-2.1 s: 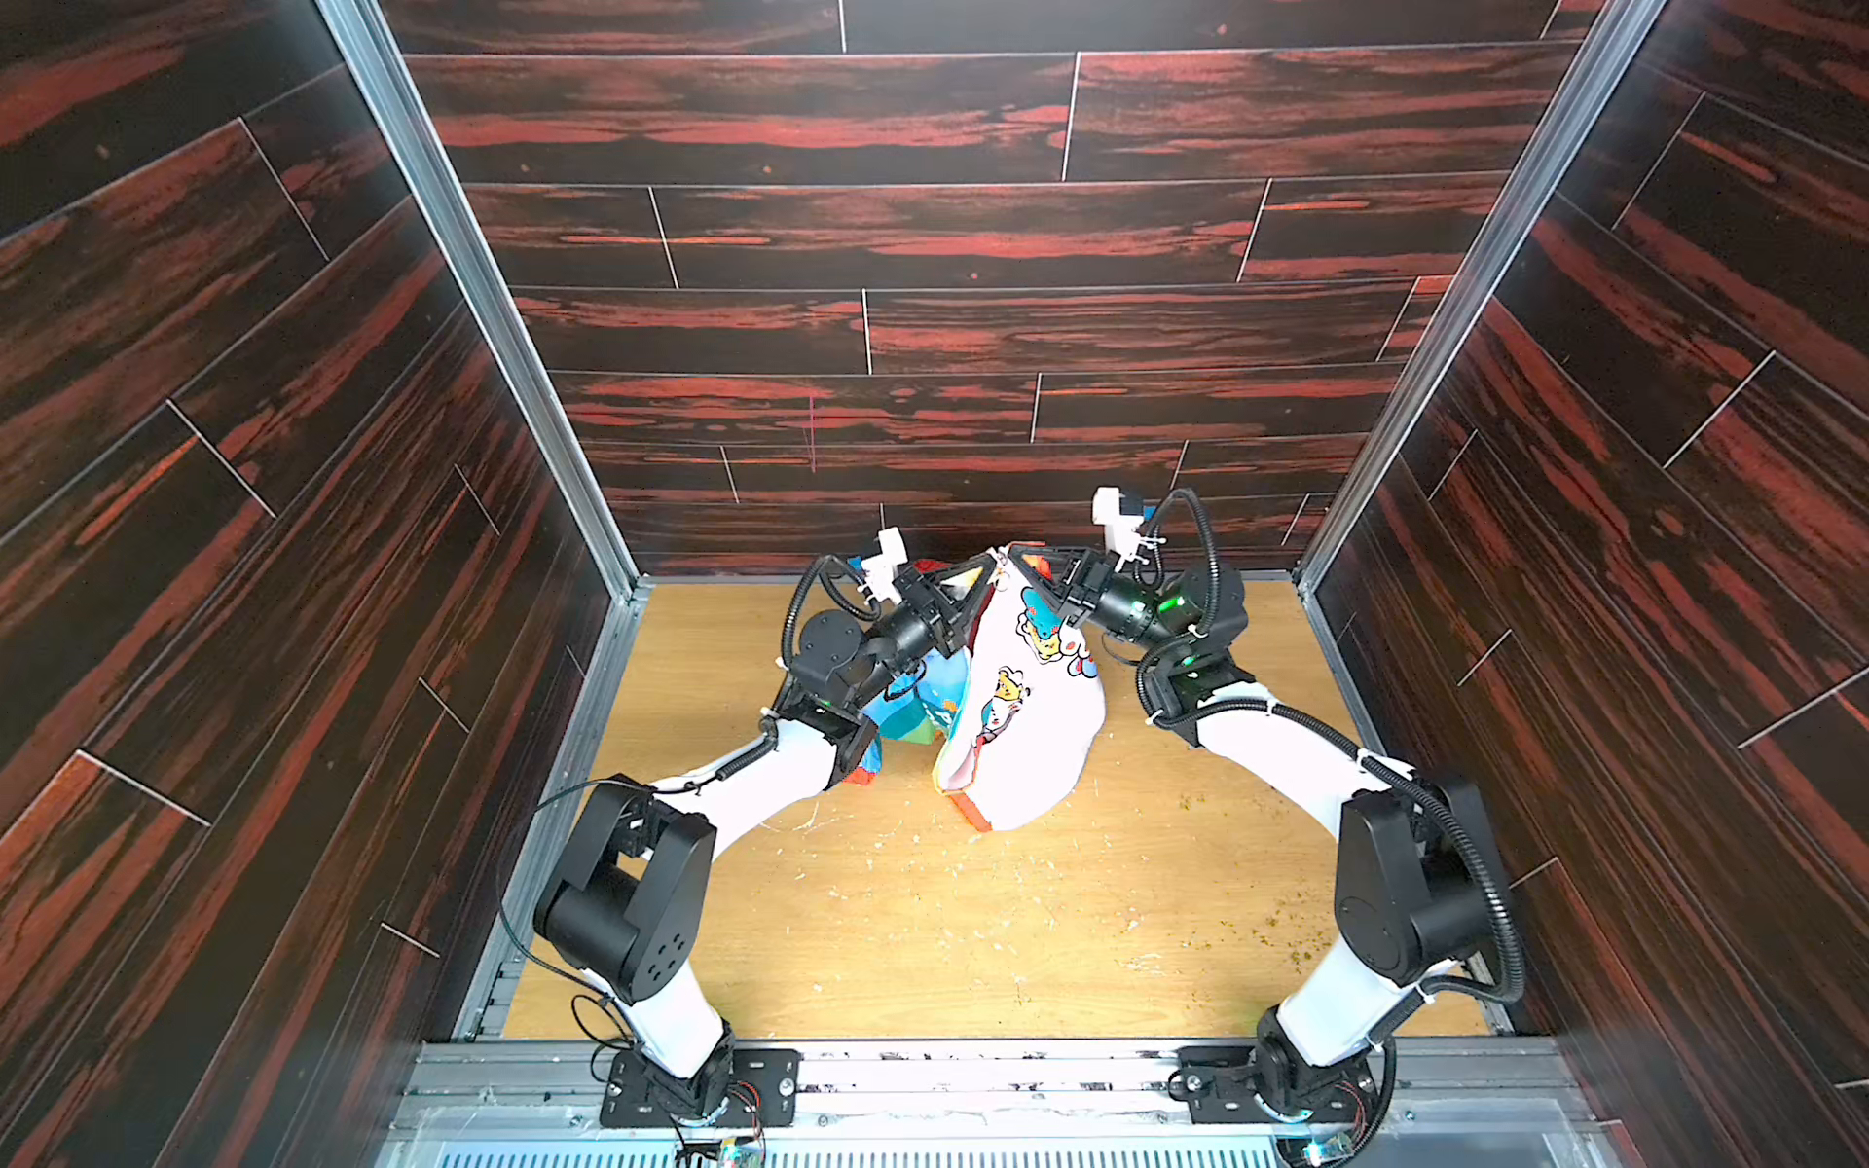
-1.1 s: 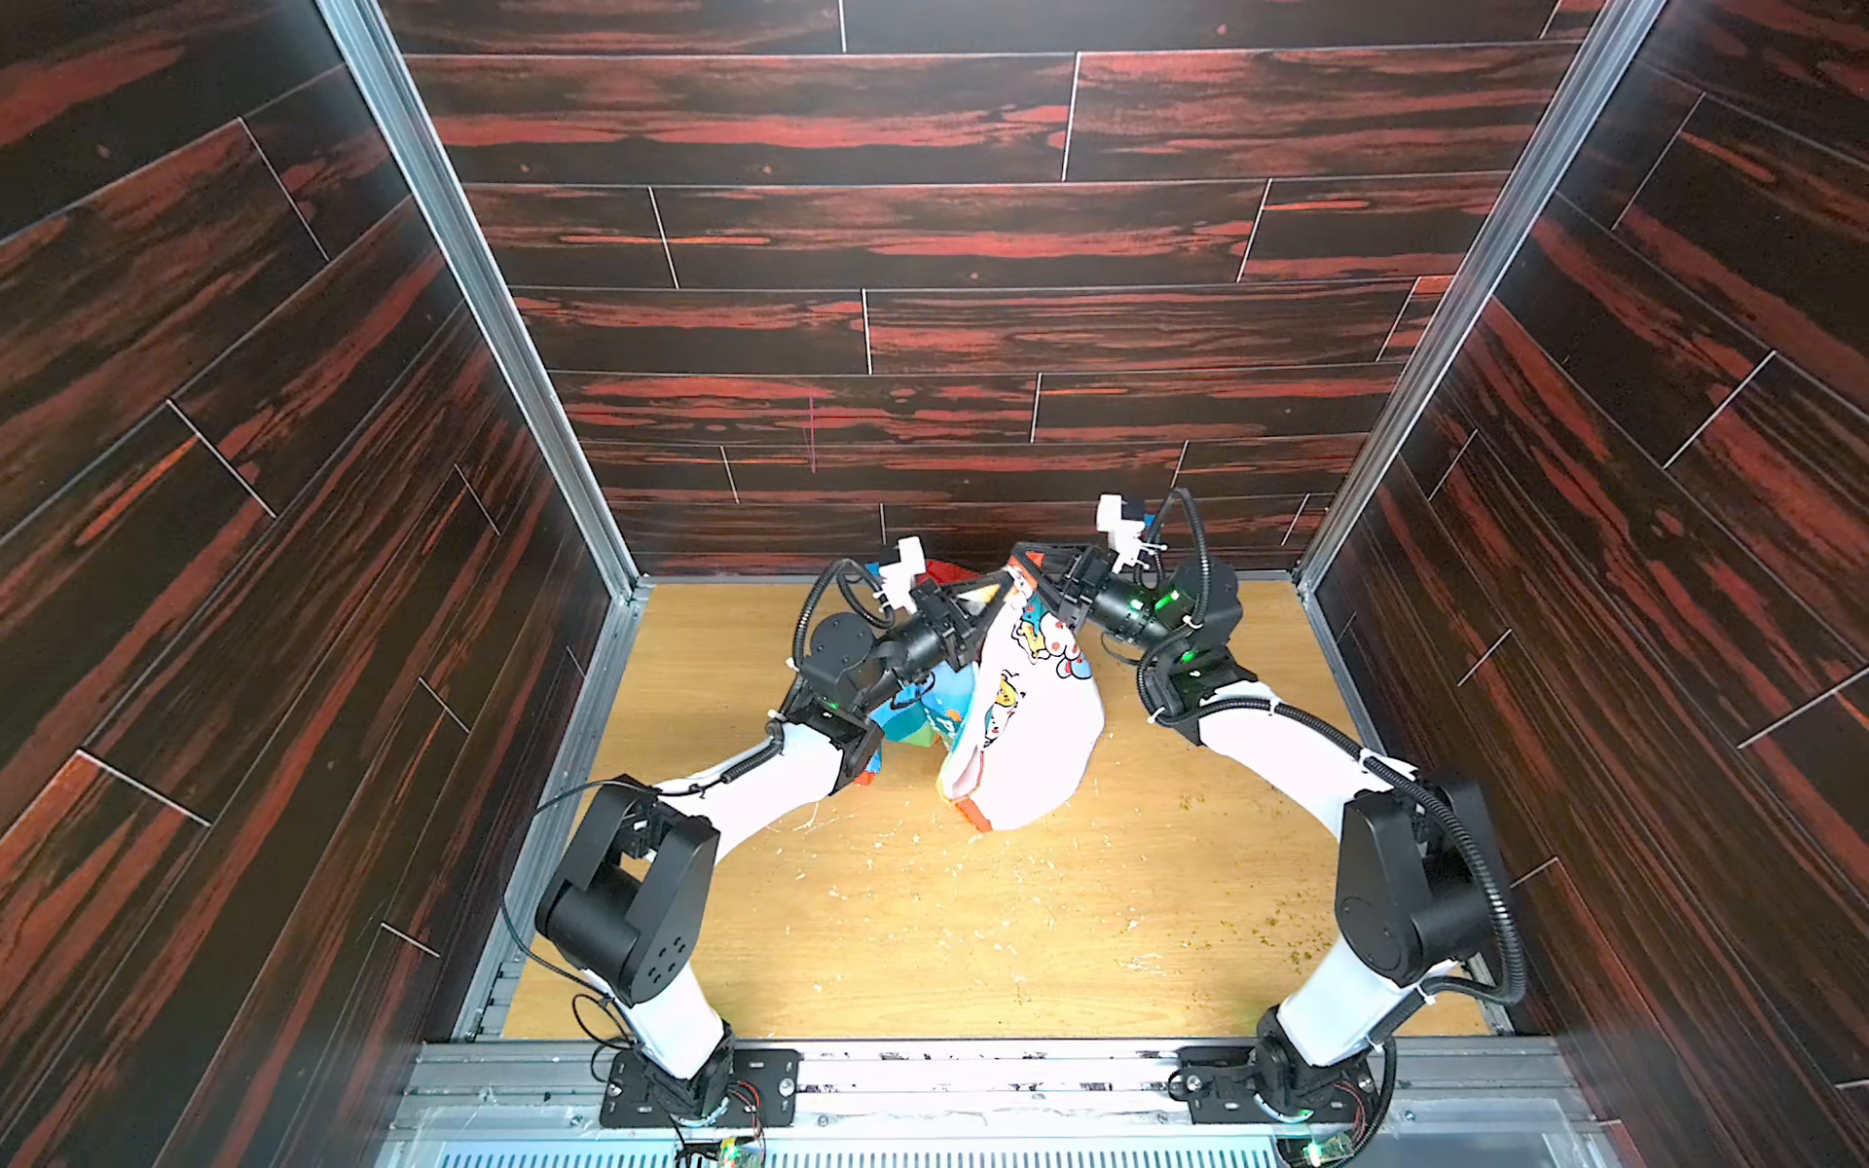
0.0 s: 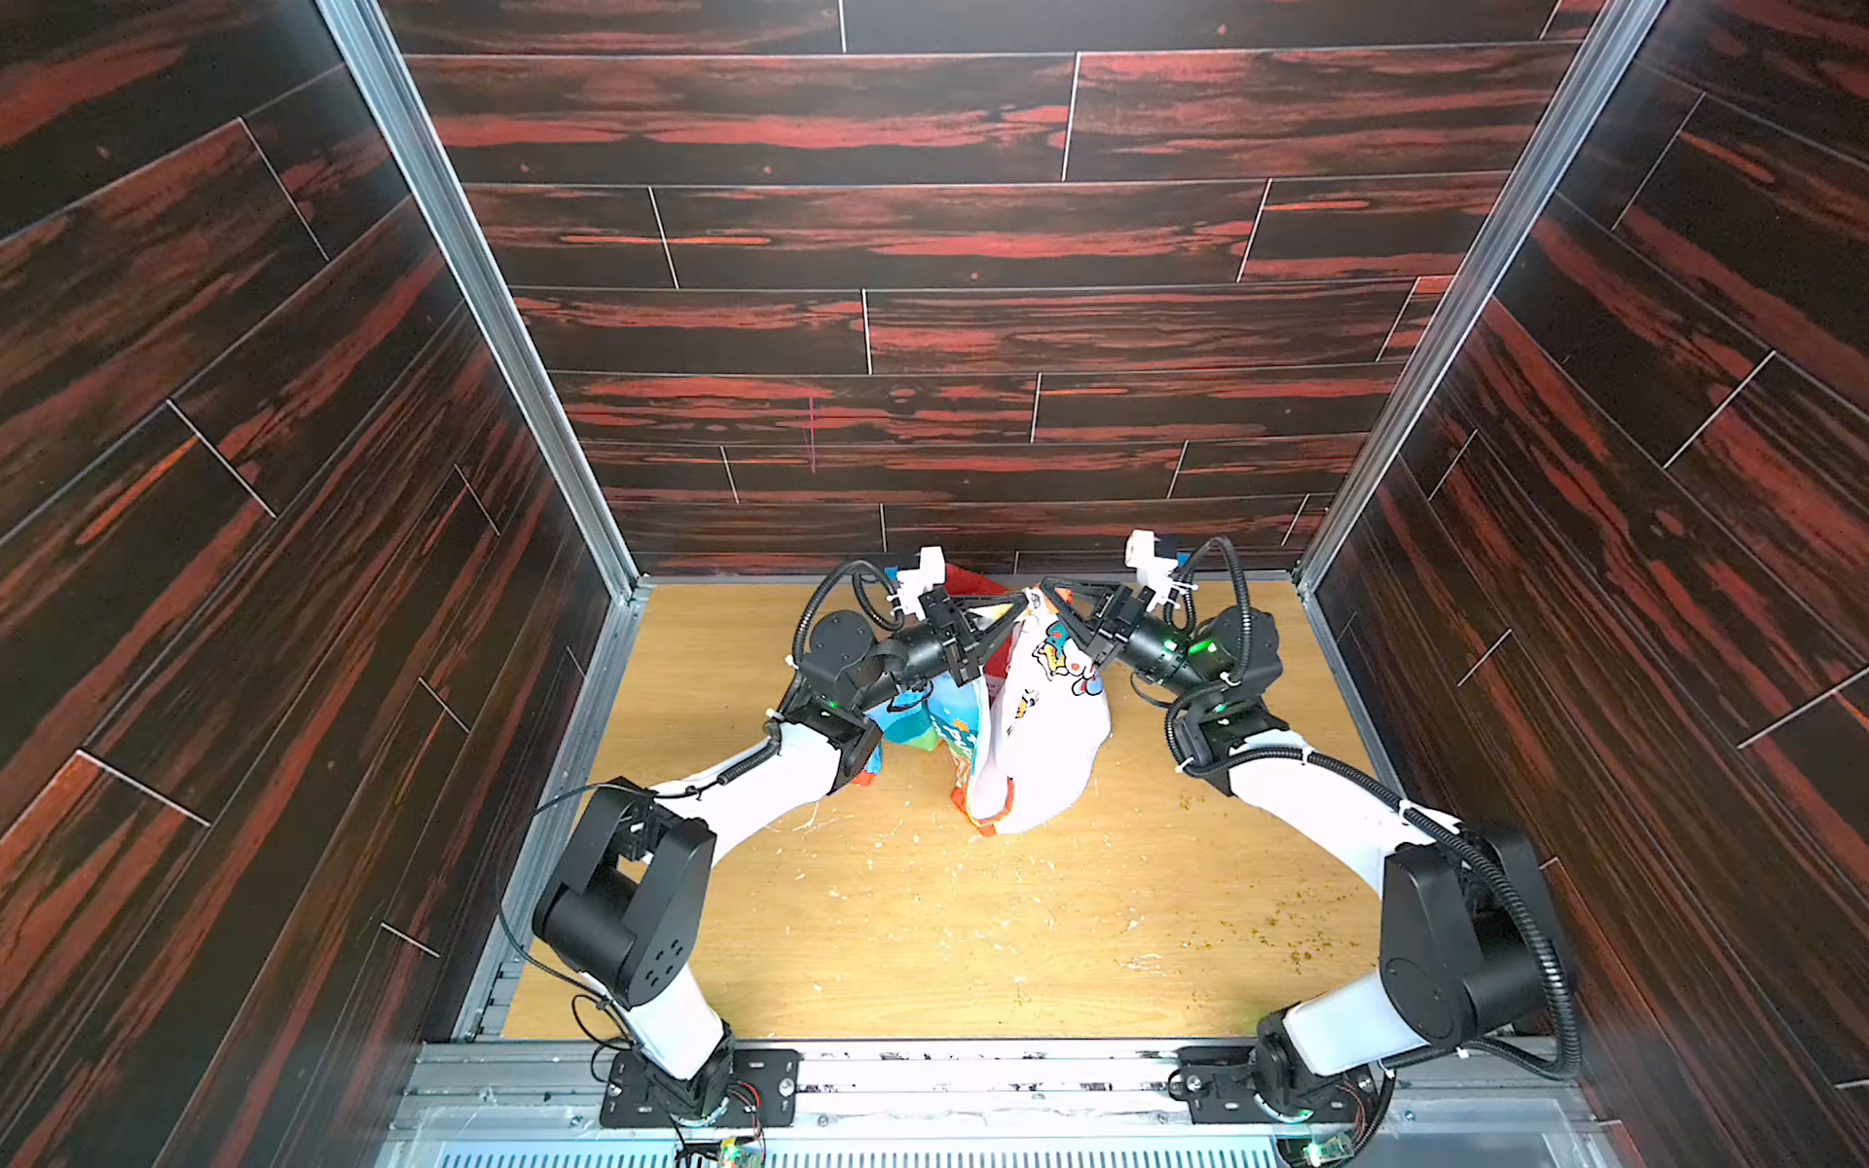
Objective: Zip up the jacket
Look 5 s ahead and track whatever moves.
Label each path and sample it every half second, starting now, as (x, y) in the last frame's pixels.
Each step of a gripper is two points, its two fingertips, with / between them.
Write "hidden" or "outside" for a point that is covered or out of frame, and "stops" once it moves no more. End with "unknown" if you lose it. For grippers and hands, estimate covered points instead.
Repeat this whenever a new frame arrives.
robot's left gripper: (1028, 602)/(1028, 602) (1028, 601)/(1028, 601) (1019, 608)/(1019, 608) (1029, 596)/(1029, 596) (1030, 598)/(1030, 597) (1046, 621)/(1046, 620) (1046, 641)/(1046, 640) (1044, 687)/(1044, 686) (1043, 681)/(1044, 680) (1045, 676)/(1045, 675) (1048, 666)/(1049, 665)
robot's right gripper: (1043, 582)/(1042, 585) (1041, 578)/(1040, 579) (1028, 581)/(1028, 581) (1033, 568)/(1033, 569) (1034, 567)/(1034, 568) (1046, 595)/(1048, 617) (1086, 670)/(1100, 692) (1062, 688)/(1090, 682) (1049, 735)/(1076, 711) (1054, 730)/(1079, 700) (1037, 703)/(1060, 674)

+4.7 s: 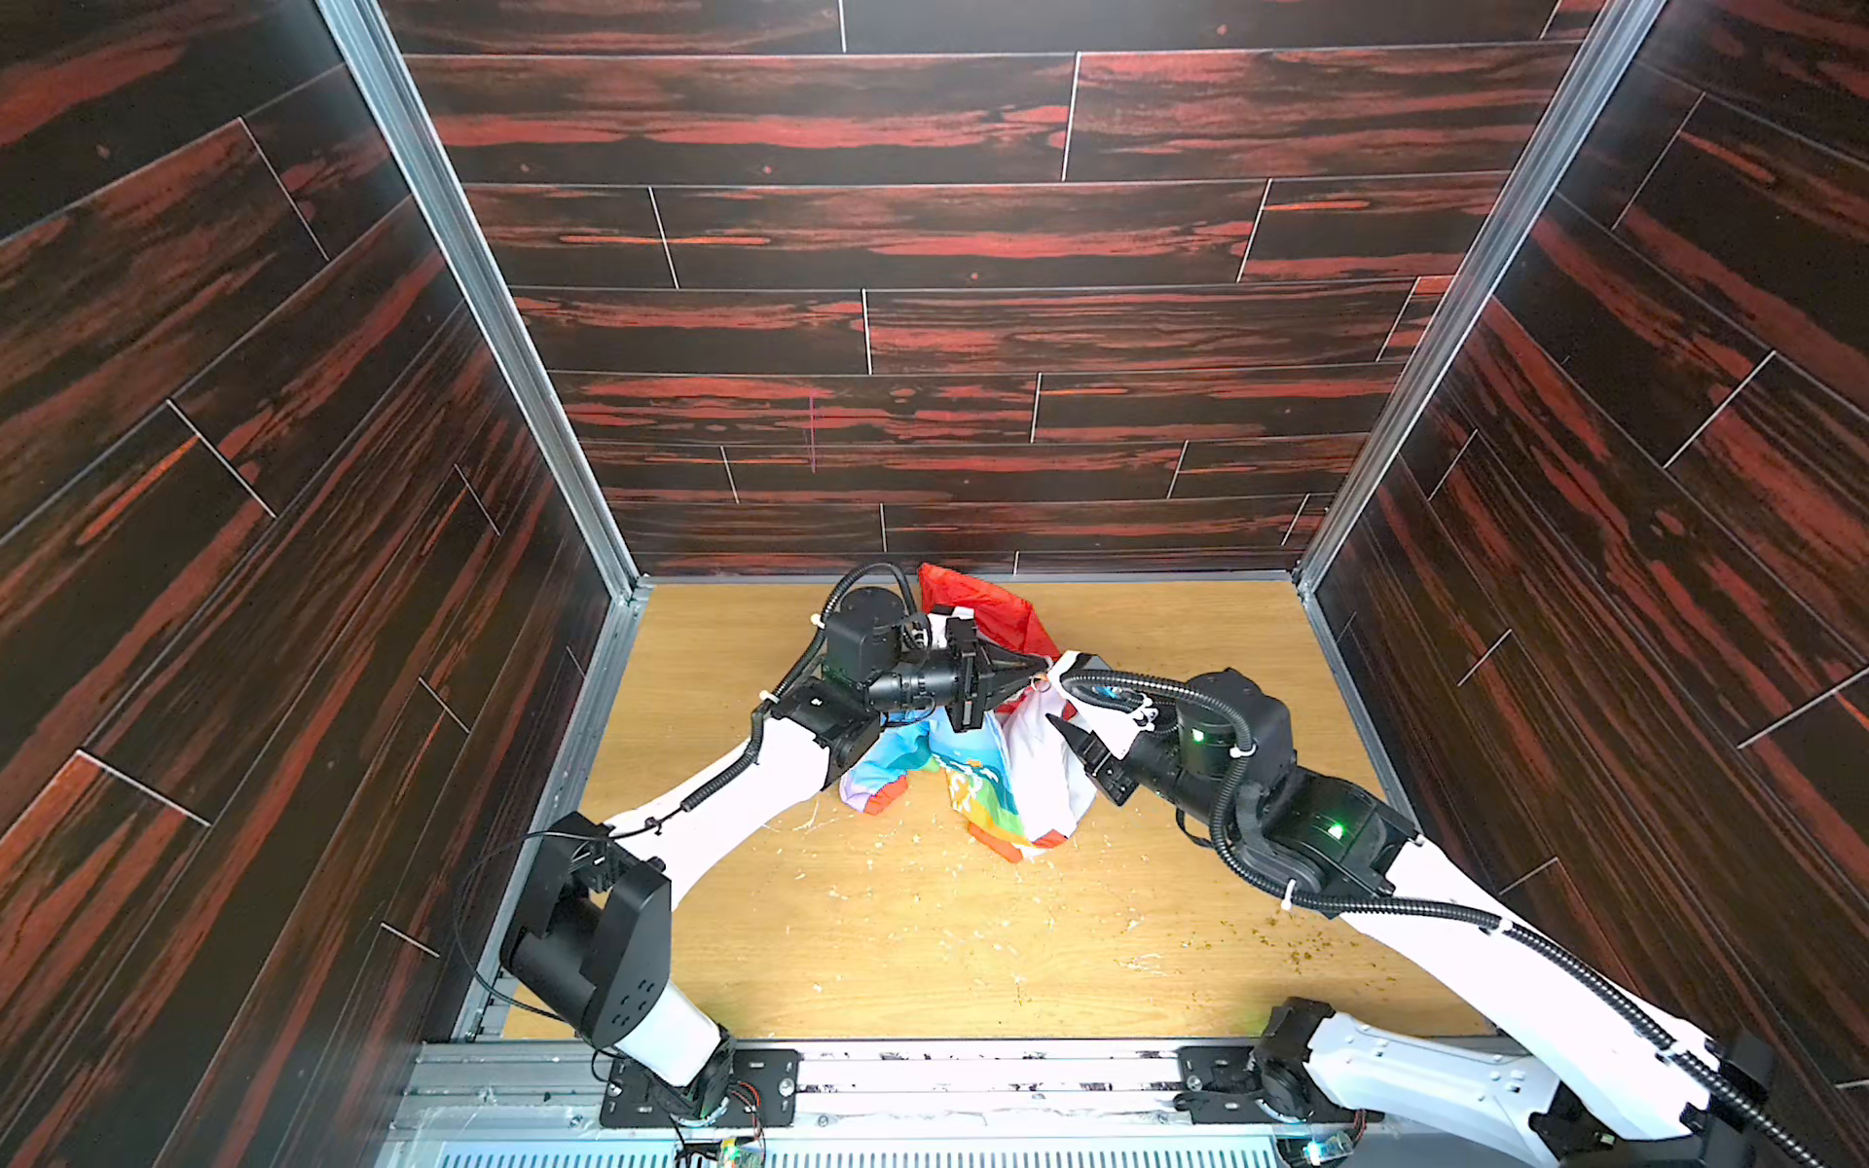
robot's left gripper: (1047, 669)/(1047, 668) (1049, 666)/(1049, 665) (1048, 666)/(1049, 665) (1049, 666)/(1049, 666) (1048, 668)/(1048, 668) (1045, 676)/(1045, 675) (1044, 688)/(1044, 687) (1039, 697)/(1039, 696) (1025, 719)/(1025, 719) (1008, 760)/(1010, 754) (1006, 772)/(1009, 764)
robot's right gripper: (1047, 717)/(1072, 687) (1030, 698)/(1052, 669) (1030, 685)/(1042, 670) (1033, 688)/(1045, 673) (1043, 683)/(1045, 681) (1050, 674)/(1051, 673) (1060, 676)/(1060, 676) (1057, 673)/(1058, 673) (1050, 704)/(1050, 704) (1049, 747)/(1049, 747) (1042, 754)/(1043, 753)

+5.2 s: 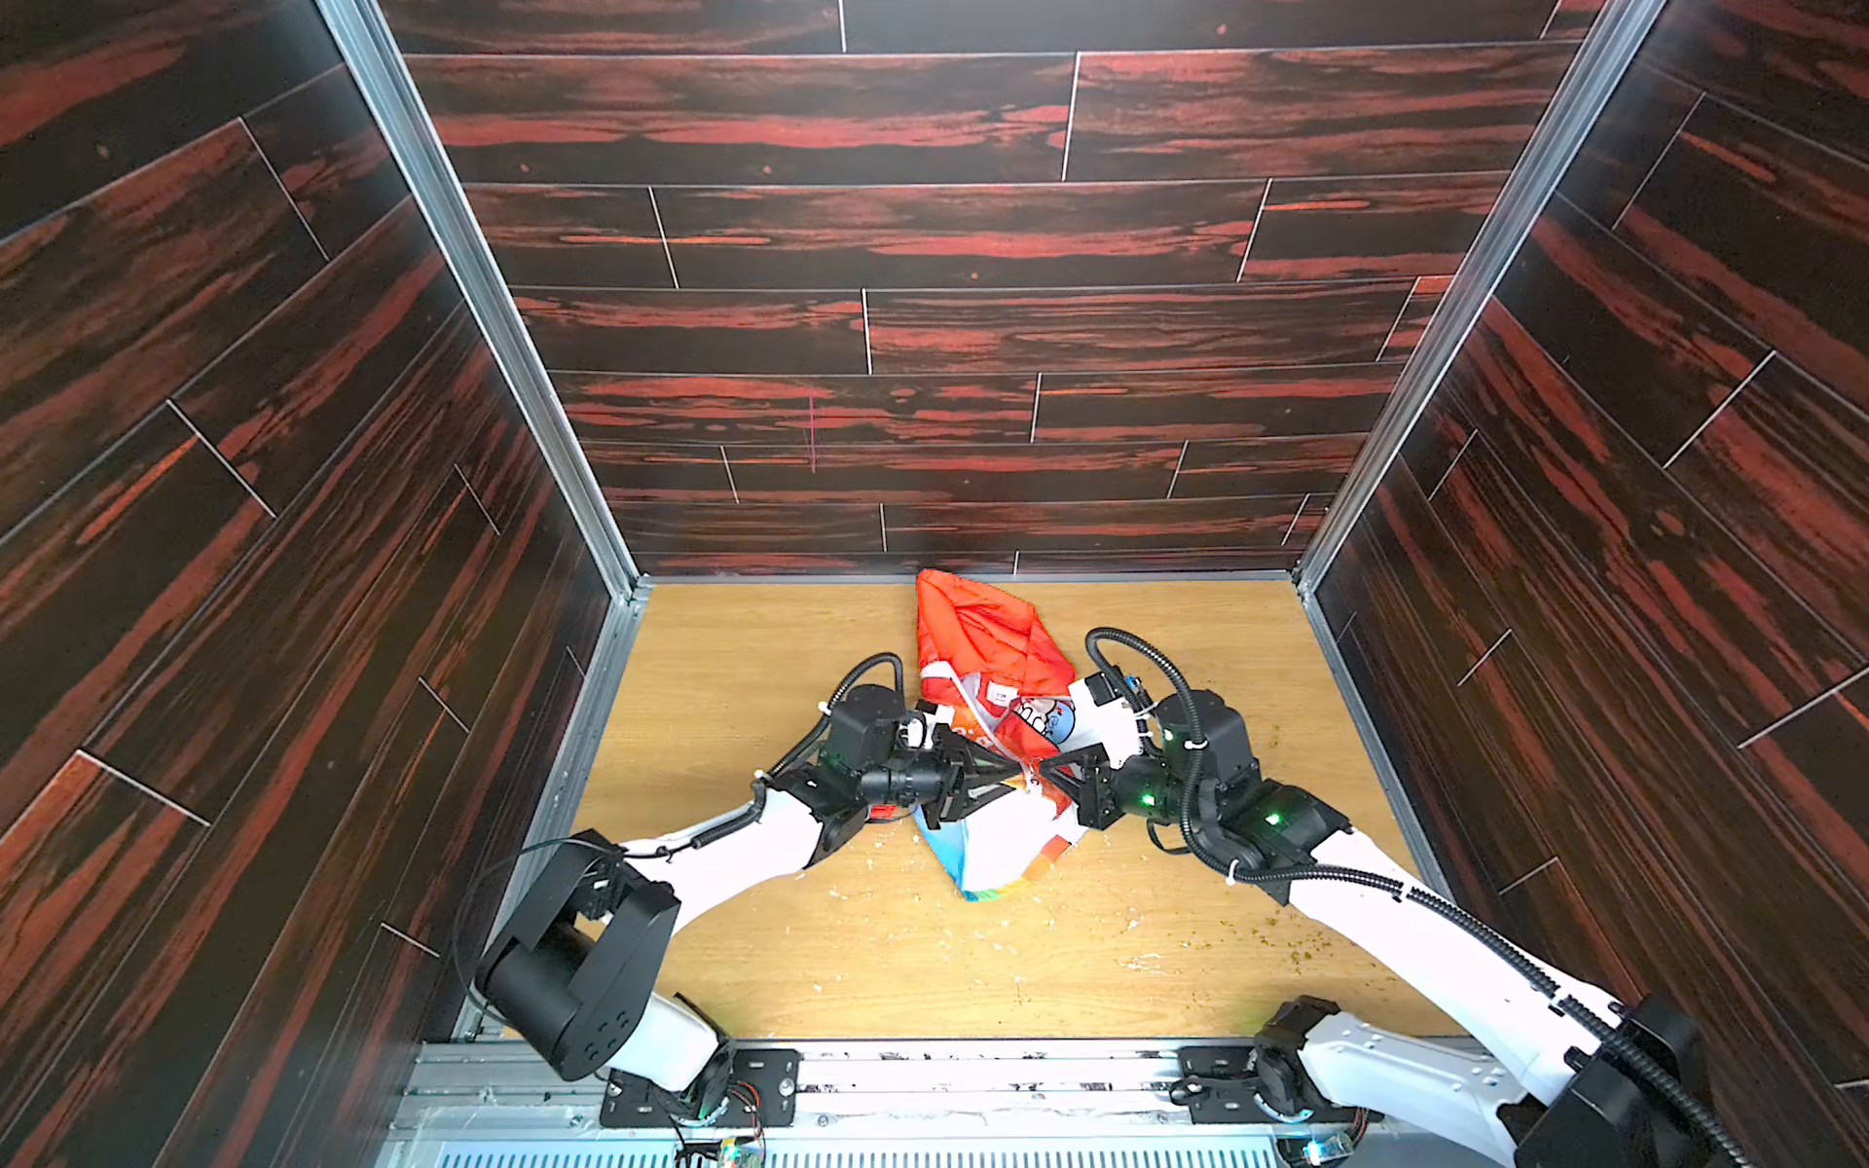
robot's left gripper: (1016, 785)/(1022, 771) (999, 850)/(1004, 840) (994, 868)/(999, 855) (1005, 876)/(1011, 858) (1000, 868)/(1001, 865) (978, 850)/(978, 849) (943, 830)/(943, 829) (936, 854)/(944, 832) (952, 849)/(956, 827) (956, 833)/(956, 832) (962, 831)/(962, 831)
robot's right gripper: (1040, 767)/(1040, 767) (1032, 818)/(1033, 818) (1026, 848)/(1027, 847) (1025, 850)/(1026, 850) (1026, 855)/(1027, 855) (1011, 846)/(1012, 846) (976, 821)/(976, 821) (969, 823)/(969, 823) (970, 827)/(971, 827) (971, 828)/(972, 828) (986, 817)/(1018, 821)

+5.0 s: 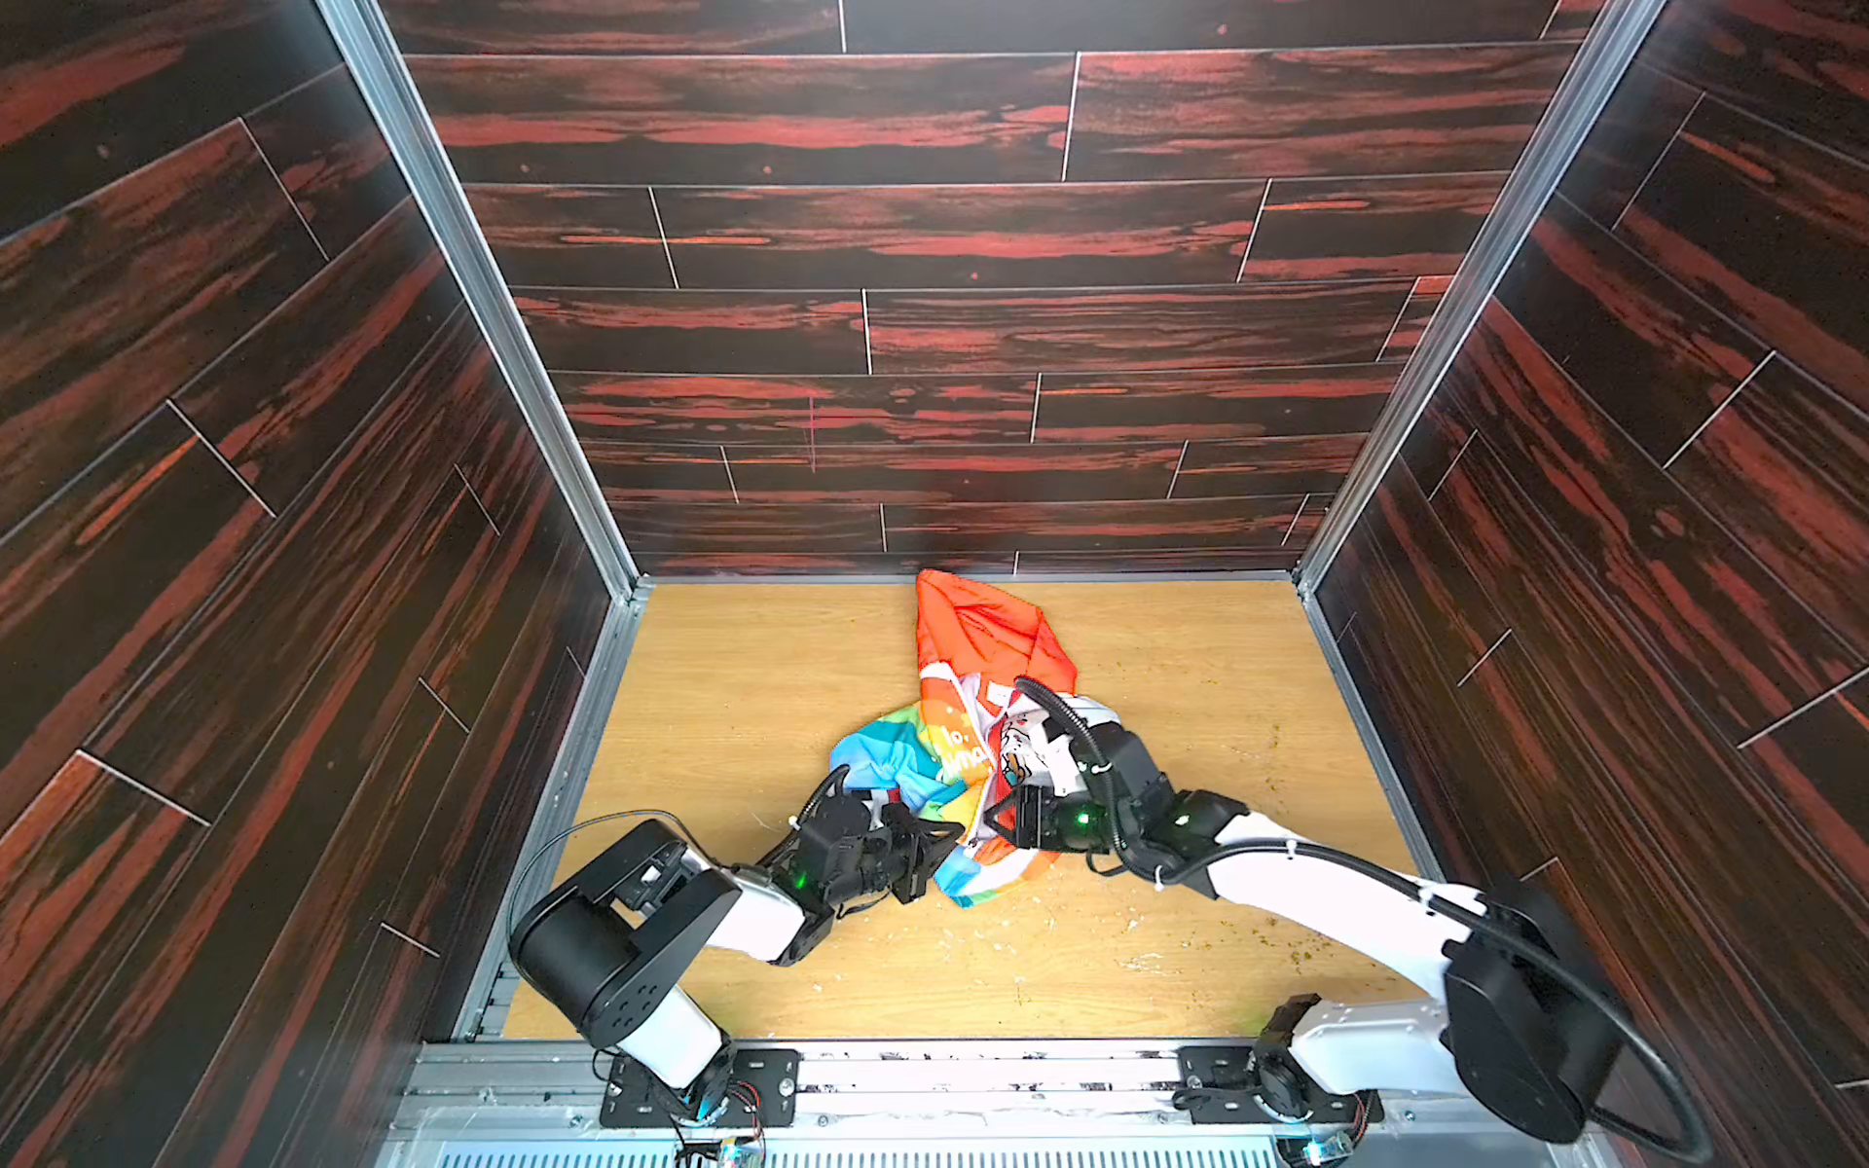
robot's right gripper: (986, 817)/(1018, 821) (1000, 817)/(1019, 835) (990, 819)/(1001, 862) (995, 816)/(996, 838) (994, 819)/(994, 821) (997, 822)/(997, 823) (991, 813)/(991, 813) (992, 814)/(992, 815) (989, 814)/(989, 814) (991, 814)/(991, 815) (1026, 832)/(1026, 858)

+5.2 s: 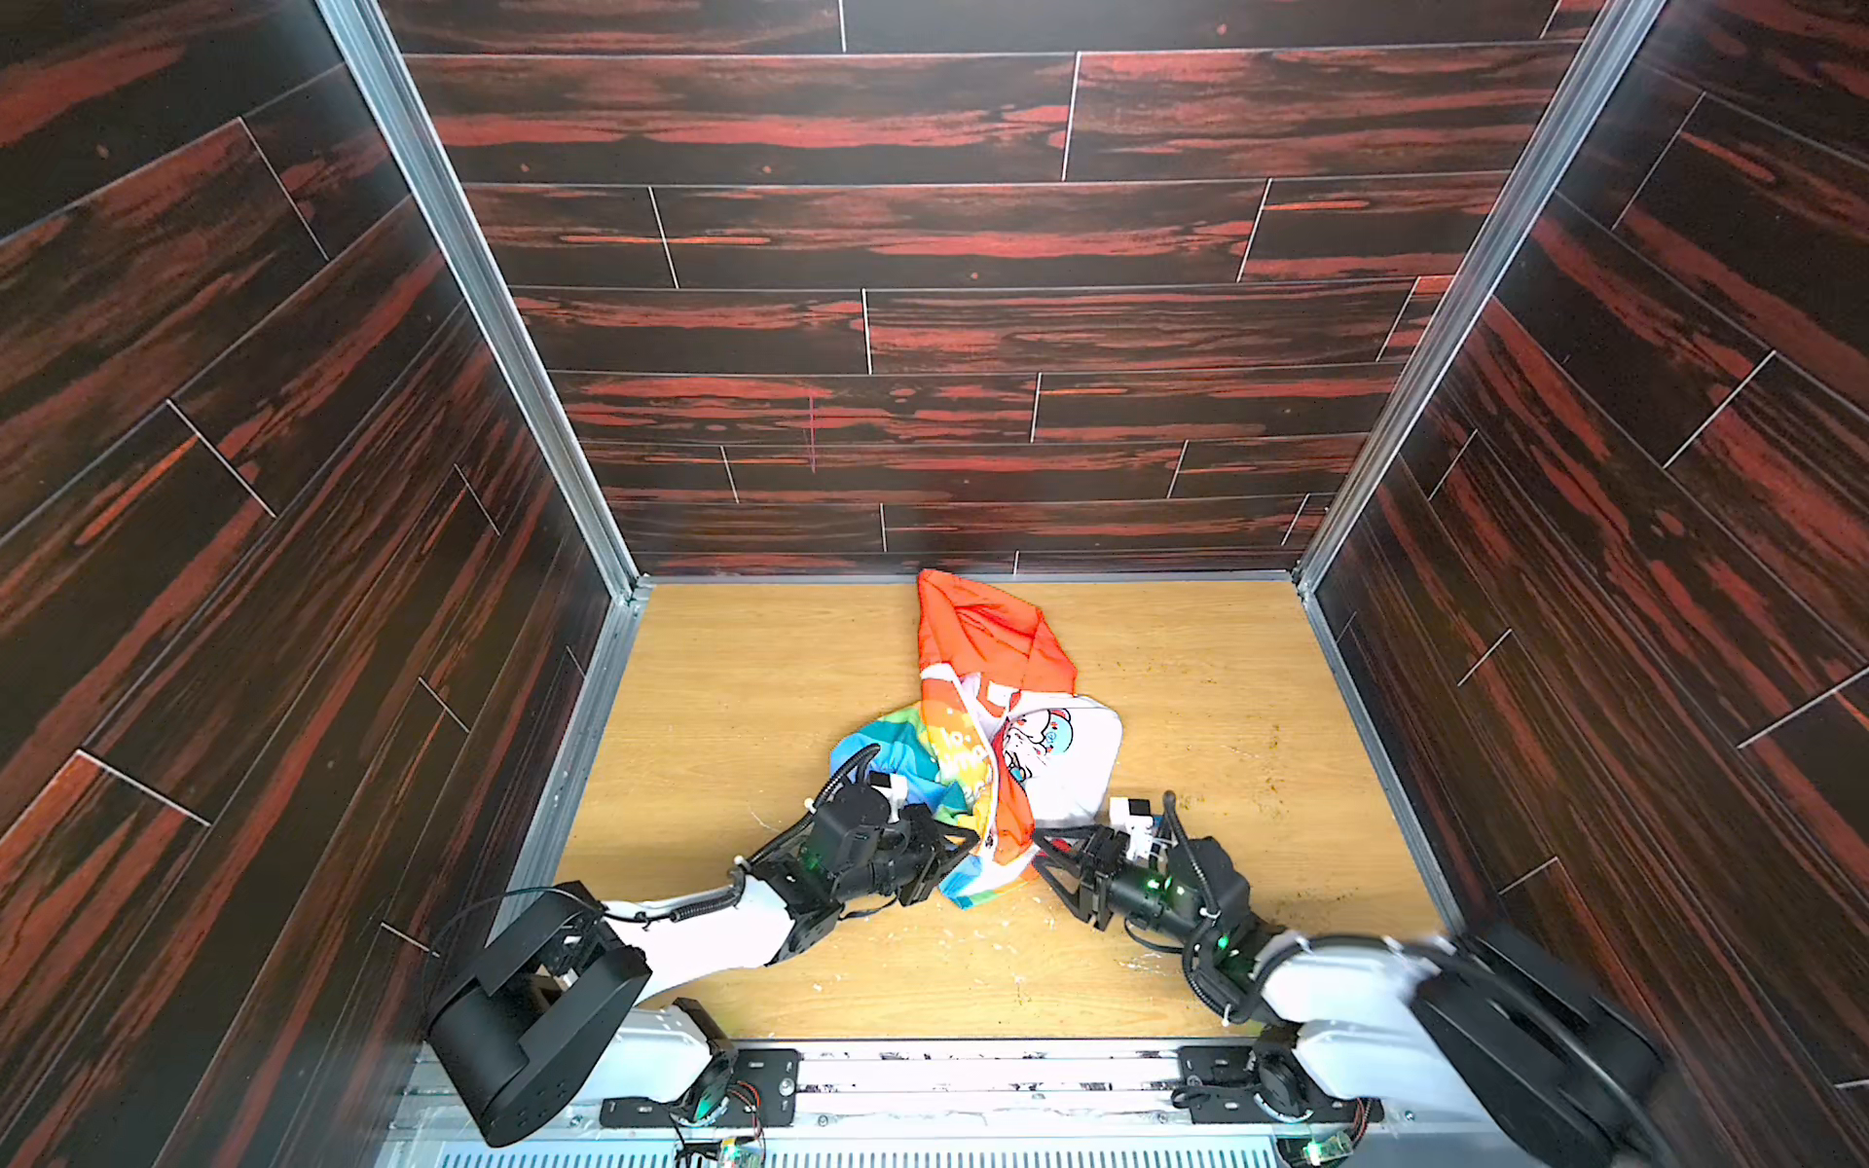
robot's left gripper: (977, 841)/(977, 841) (981, 844)/(982, 844) (988, 825)/(989, 825) (988, 820)/(988, 819) (982, 820)/(989, 801) (996, 818)/(1000, 806) (990, 812)/(991, 809) (980, 843)/(980, 842) (958, 890)/(959, 889) (1005, 832)/(1005, 832) (997, 714)/(998, 713)
robot's right gripper: (1032, 836)/(1033, 862) (1001, 801)/(1024, 818) (982, 787)/(1004, 804) (977, 779)/(991, 794) (977, 772)/(977, 773) (976, 769)/(976, 770) (976, 770)/(976, 771) (983, 777)/(1001, 798) (974, 829)/(983, 836) (991, 816)/(1002, 825) (1051, 799)/(1065, 814)

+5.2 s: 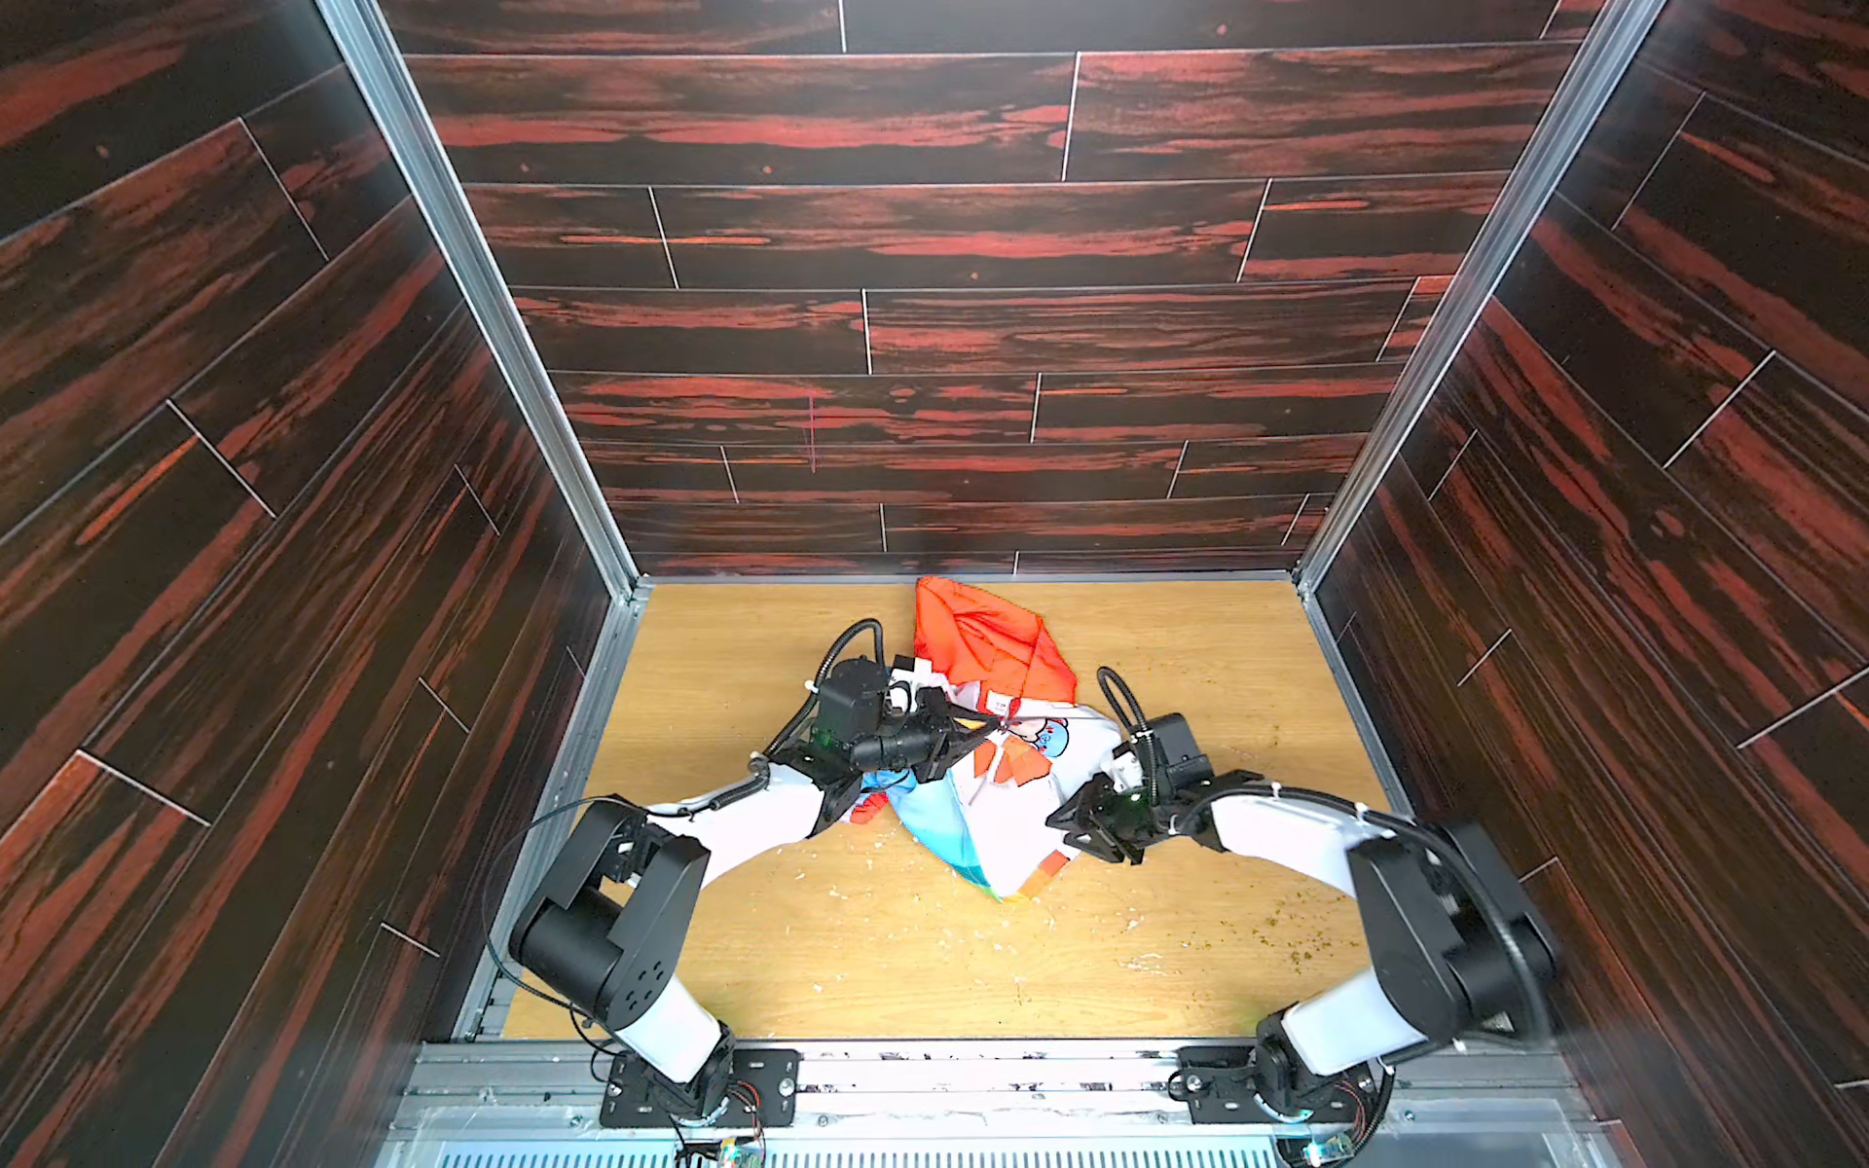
colorful hooded jacket: (987, 742) (968, 738) (942, 731) (937, 730) (939, 730) (998, 735) (1041, 739) stops
robot's left gripper: (996, 724)/(996, 723) (940, 723)/(941, 722) (915, 731)/(916, 730) (915, 744)/(915, 743) (920, 744)/(920, 743) (941, 727)/(941, 726) (959, 783)/(960, 782) (948, 784)/(949, 783) (949, 764)/(950, 763) (961, 741)/(961, 740) (969, 721)/(970, 720)
robot's right gripper: (1047, 823)/(1064, 840) (906, 811)/(920, 826) (1035, 695)/(1054, 723) (1034, 665)/(1059, 691) (1031, 669)/(1035, 674) (1123, 709)/(1123, 709) (1200, 776)/(1218, 807) (1018, 728)/(1040, 742) (960, 731)/(980, 753) (946, 714)/(961, 744) (951, 702)/(956, 737)

